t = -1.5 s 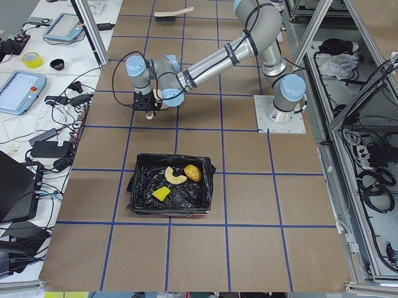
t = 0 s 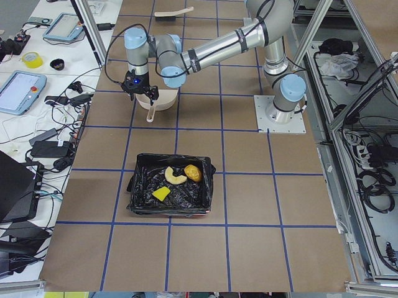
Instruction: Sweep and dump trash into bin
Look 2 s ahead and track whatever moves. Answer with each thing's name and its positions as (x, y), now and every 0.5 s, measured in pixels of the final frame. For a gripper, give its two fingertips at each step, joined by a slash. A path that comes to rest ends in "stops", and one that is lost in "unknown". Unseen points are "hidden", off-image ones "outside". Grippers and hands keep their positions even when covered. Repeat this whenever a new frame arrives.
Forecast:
robot's left gripper: (151, 105)/(134, 101) (149, 88)/(135, 78) (147, 71)/(140, 58) (153, 61)/(151, 48) (163, 57)/(164, 45)

